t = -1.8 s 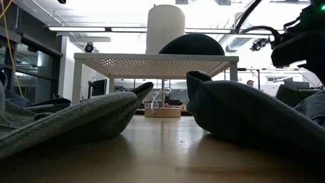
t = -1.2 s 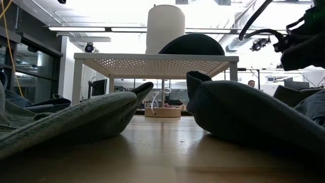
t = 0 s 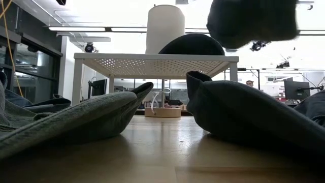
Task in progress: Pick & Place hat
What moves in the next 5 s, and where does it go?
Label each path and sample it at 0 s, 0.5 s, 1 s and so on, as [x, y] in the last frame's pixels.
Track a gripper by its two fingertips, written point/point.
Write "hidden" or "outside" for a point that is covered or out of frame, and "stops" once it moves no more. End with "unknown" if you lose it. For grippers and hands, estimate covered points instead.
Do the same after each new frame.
dark green baseball cap: [253, 15] hidden hidden hidden hidden hidden hidden hidden hidden [154, 1] hidden

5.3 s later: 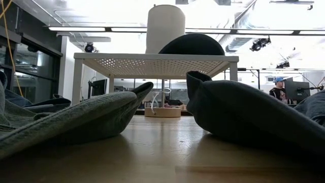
dark green baseball cap: hidden [124, 18] [111, 20] [116, 20] [118, 23] [119, 25] [123, 27] [126, 30] [128, 34] [130, 38] [129, 40]
robot's left gripper: outside outside outside outside outside outside outside [145, 7]/[145, 7] [145, 15]/[146, 14] [145, 16]/[147, 13] [143, 8]/[145, 4]

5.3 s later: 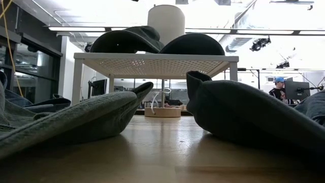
robot's right gripper: outside outside outside outside outside outside outside outside outside [313, 26]/[317, 50] outside

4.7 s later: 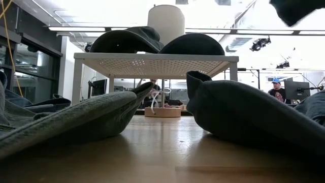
dark navy baseball cap: [264, 117] [265, 116] [265, 116] [262, 117] [260, 117] [264, 118] [272, 104] [285, 35] [256, 1] hidden hidden
robot's right gripper: outside outside [320, 97]/outside [318, 109]/outside [323, 107]/outside outside outside outside outside outside outside

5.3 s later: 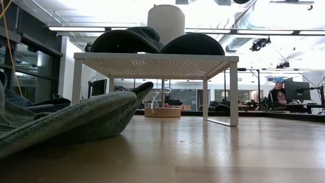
dark navy baseball cap: [241, 1] [235, 1] [230, 1] hidden hidden hidden hidden hidden hidden hidden hidden

